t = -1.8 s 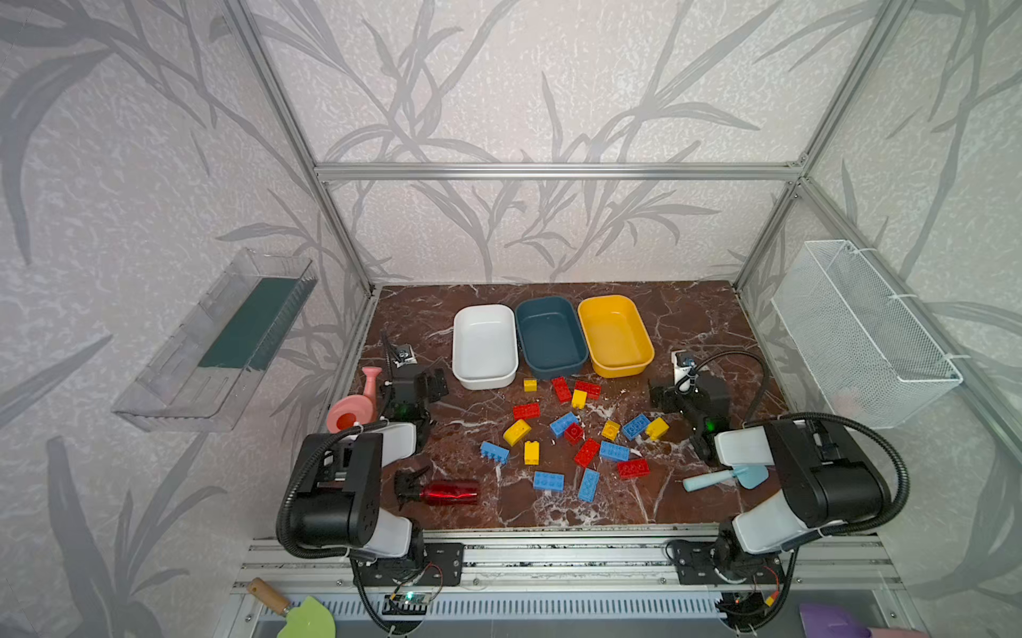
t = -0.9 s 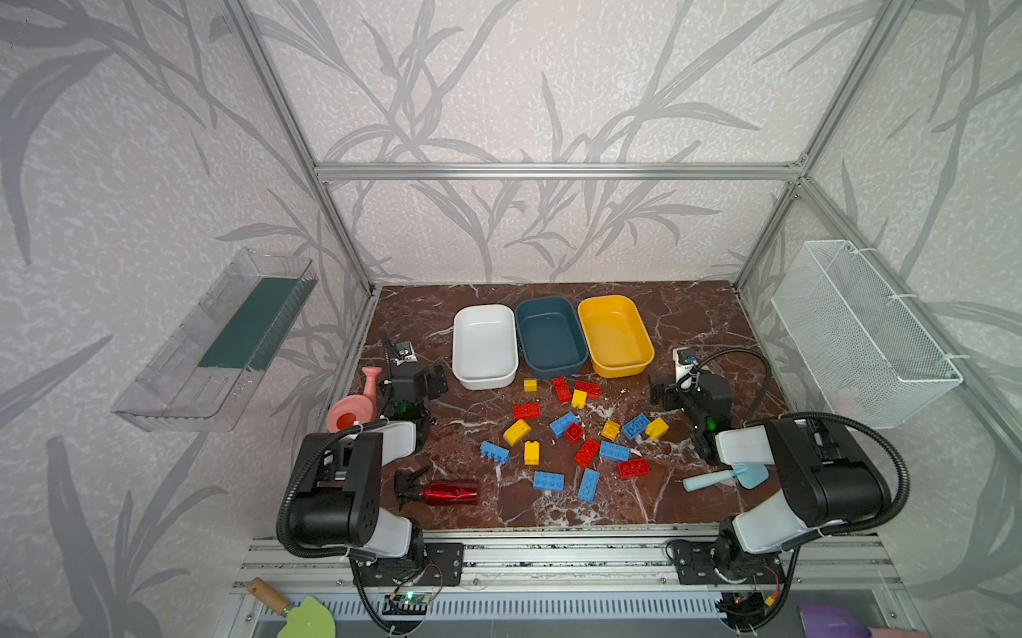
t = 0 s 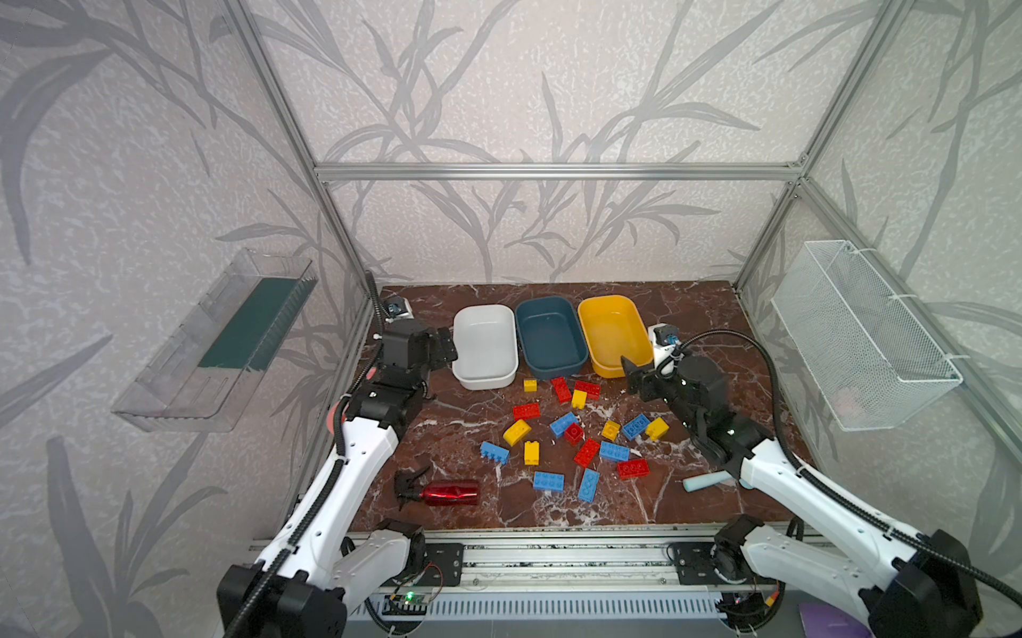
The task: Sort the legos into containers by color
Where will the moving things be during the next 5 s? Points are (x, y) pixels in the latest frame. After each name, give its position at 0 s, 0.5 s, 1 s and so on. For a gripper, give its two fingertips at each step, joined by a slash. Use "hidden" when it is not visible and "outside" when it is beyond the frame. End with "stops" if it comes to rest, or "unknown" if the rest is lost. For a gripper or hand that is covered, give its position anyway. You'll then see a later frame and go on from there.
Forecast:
small red lego brick: (573, 434) (573, 434) hidden hidden hidden hidden (605, 349) stops
left gripper: (452, 359)/(449, 330) (458, 424)/(455, 394) (462, 426)/(458, 394) (465, 427)/(460, 394) (466, 428)/(462, 394) (470, 430)/(468, 395) (481, 438)/(484, 404) (494, 436)/(497, 404) (512, 427)/(518, 399) (525, 421)/(533, 397) (526, 419)/(532, 402)
right gripper: (631, 391)/(623, 360) (578, 456)/(570, 432) (573, 453)/(562, 432) (572, 449)/(560, 432) (588, 414)/(579, 400) (606, 354)/(600, 339) (604, 348)/(600, 328) (611, 353)/(609, 326) (627, 401)/(623, 372) (639, 443)/(633, 412) (640, 448)/(636, 418)

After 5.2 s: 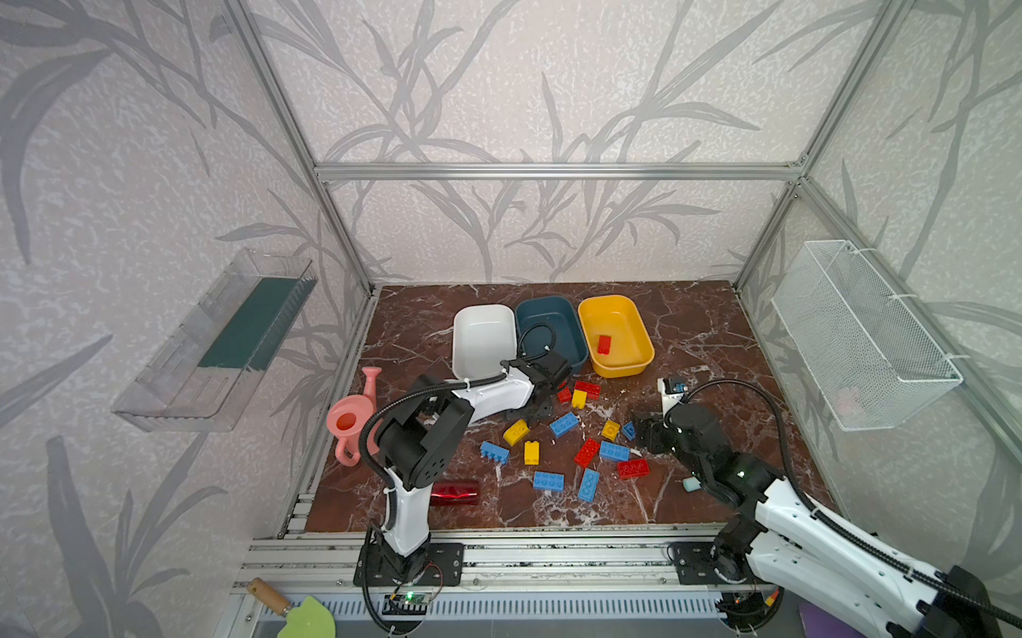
left gripper: (527, 418)/(532, 404) (527, 419)/(532, 405) (560, 360)/(564, 346) (604, 337)/(607, 322) (613, 345)/(615, 330) (614, 331)/(616, 311) (603, 332)/(605, 305) (549, 387)/(552, 357) (511, 437)/(514, 407) (501, 449)/(502, 419) (498, 453)/(497, 424)
right gripper: (640, 448)/(636, 418) (640, 448)/(636, 418) (640, 448)/(634, 415) (642, 458)/(636, 426) (642, 463)/(636, 431) (642, 459)/(636, 428) (638, 456)/(631, 426) (618, 458)/(606, 430) (593, 464)/(580, 438) (586, 473)/(572, 452) (587, 470)/(575, 454)

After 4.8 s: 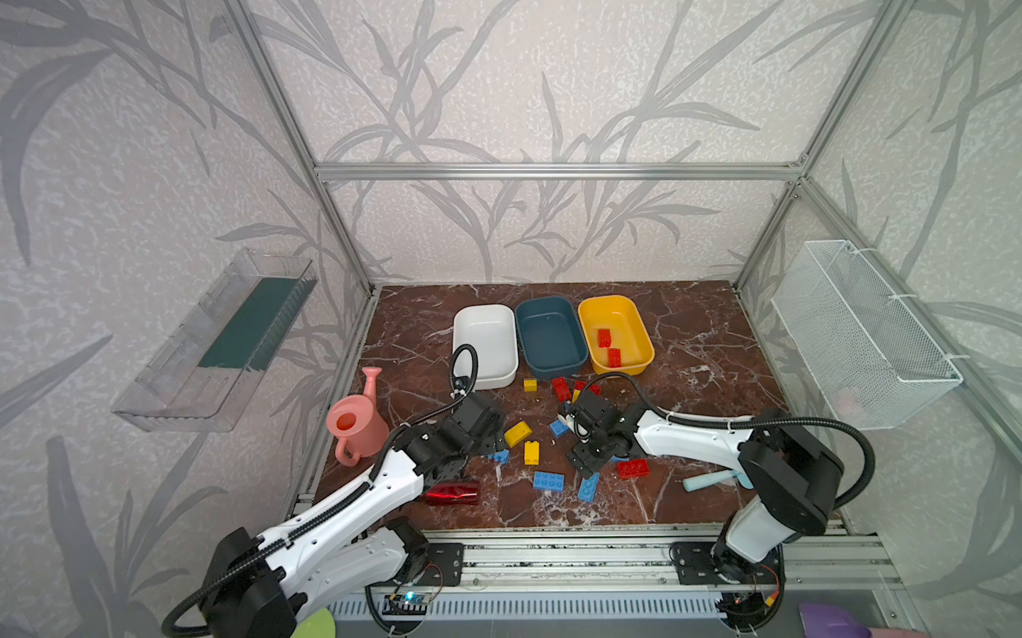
left gripper: (498, 453)/(497, 424) (498, 453)/(497, 424) (501, 448)/(501, 418) (503, 448)/(503, 418) (503, 450)/(503, 419) (519, 427)/(525, 400) (537, 410)/(548, 385) (559, 402)/(569, 380) (560, 400)/(569, 382) (561, 398)/(568, 384) (573, 393)/(578, 379)
right gripper: (586, 471)/(573, 453) (588, 469)/(577, 455) (589, 417)/(578, 401) (607, 358)/(602, 341) (608, 354)/(604, 328) (621, 383)/(617, 355) (632, 412)/(628, 383) (640, 437)/(634, 407) stops

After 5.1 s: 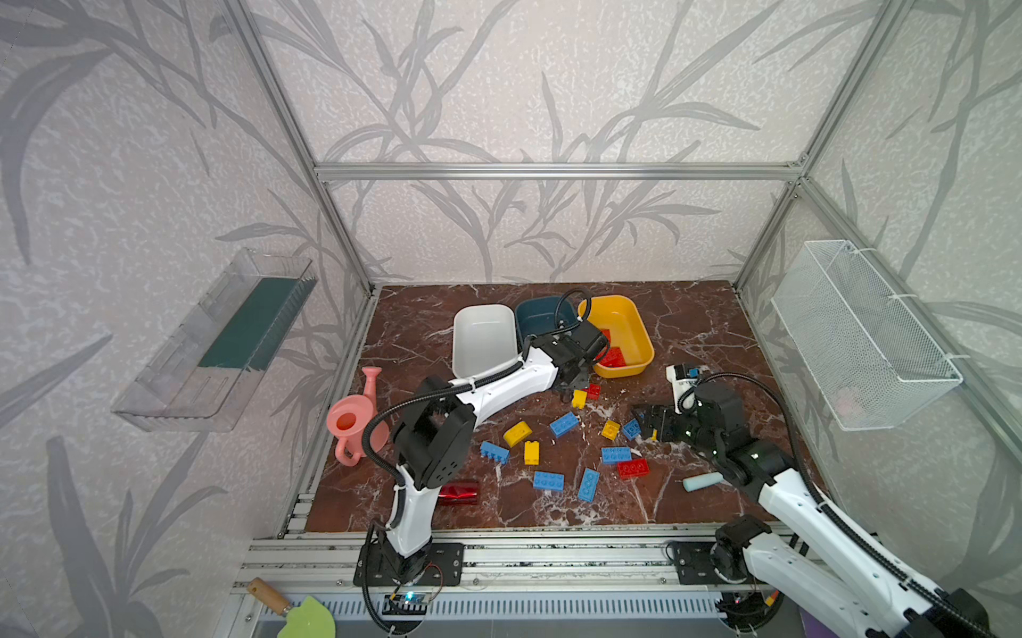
long red lego brick: (588, 388) (588, 388) (588, 388) (588, 388) (588, 388) hidden hidden hidden hidden hidden (607, 354)
left gripper: (578, 389)/(583, 375) (613, 349)/(616, 335) (621, 357)/(624, 340) (604, 353)/(607, 327) (545, 401)/(548, 372) (502, 436)/(501, 403) (494, 444)/(492, 411) (493, 445)/(492, 412) (496, 450)/(494, 418) (499, 458)/(497, 427) (503, 464)/(503, 433)
right gripper: (640, 437)/(634, 407) (642, 437)/(636, 407) (642, 439)/(636, 410) (622, 443)/(617, 411) (590, 427)/(587, 396) (568, 408)/(561, 383) (564, 395)/(553, 374) (560, 389)/(550, 373) (566, 387)/(558, 372) (589, 369)/(586, 354) (598, 355)/(596, 334)

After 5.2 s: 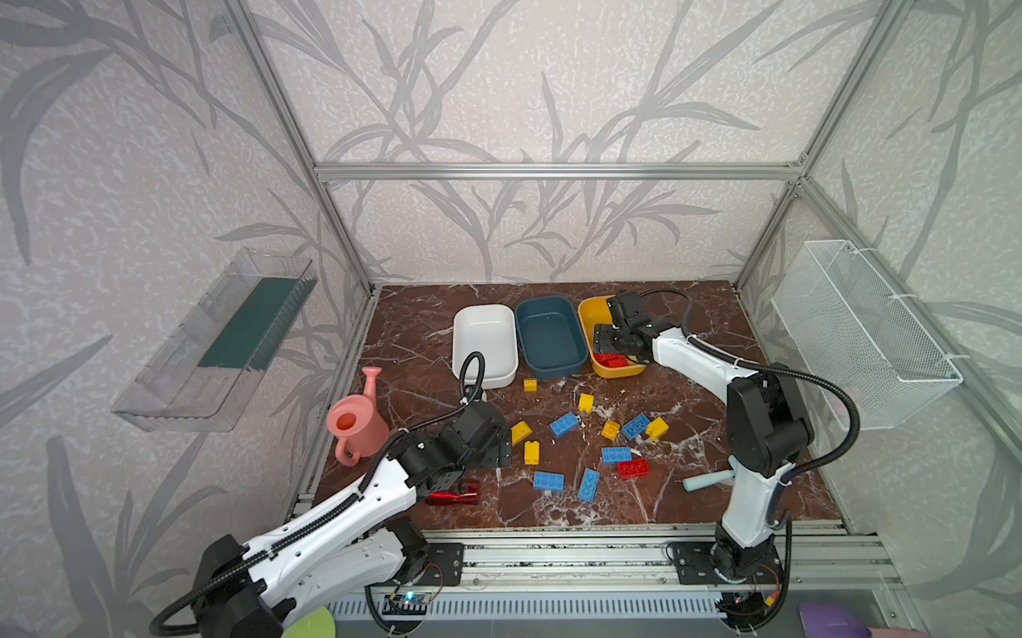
long red lego brick: (632, 467) (632, 467) (632, 467) (632, 467) hidden hidden hidden hidden hidden hidden (605, 343)
left gripper: (505, 466)/(506, 434) (544, 464)/(553, 435) (597, 483)/(612, 458) (624, 494)/(639, 471) (632, 491)/(645, 473) (632, 474)/(642, 459) (627, 445)/(636, 432) (616, 382)/(624, 368) (617, 347)/(624, 330) (613, 350)/(620, 325) (582, 362)/(588, 335)
right gripper: (597, 351)/(596, 327) (627, 346)/(627, 320) (682, 349)/(676, 324) (699, 355)/(689, 328) (698, 359)/(689, 331) (698, 366)/(689, 336) (696, 375)/(686, 345) (675, 396)/(665, 367) (655, 414)/(646, 387) (637, 427)/(631, 399) (608, 432)/(604, 403)

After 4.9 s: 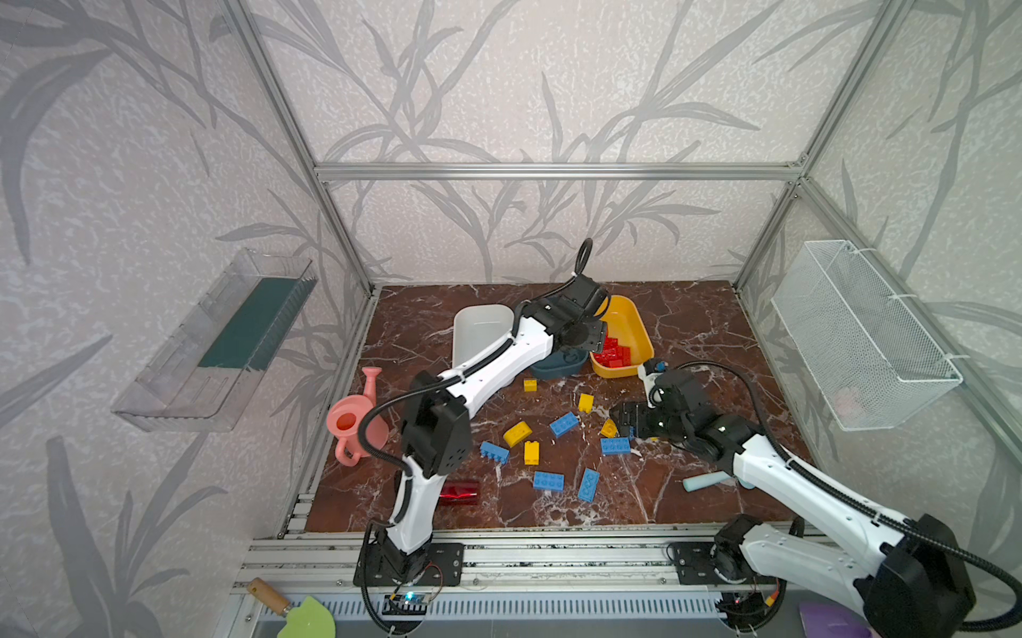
small yellow lego brick: (586, 402) (586, 402) hidden hidden hidden hidden hidden hidden hidden (537, 345) (537, 345)
left gripper: (599, 351)/(605, 324) (535, 394)/(540, 365) (506, 439)/(506, 408) (503, 451)/(503, 421) (503, 453)/(503, 423) (503, 453)/(503, 423) (500, 459)/(498, 430) (505, 463)/(506, 434) (517, 466)/(521, 438) (529, 469)/(536, 441) (535, 471)/(546, 447)
right gripper: (616, 434)/(612, 405) (586, 427)/(583, 397) (573, 416)/(567, 388) (569, 410)/(559, 384) (565, 397)/(556, 381) (564, 391)/(556, 375) (549, 354)/(543, 338) (551, 345)/(546, 326) (564, 354)/(558, 330) (584, 373)/(577, 345) (618, 423)/(613, 394)

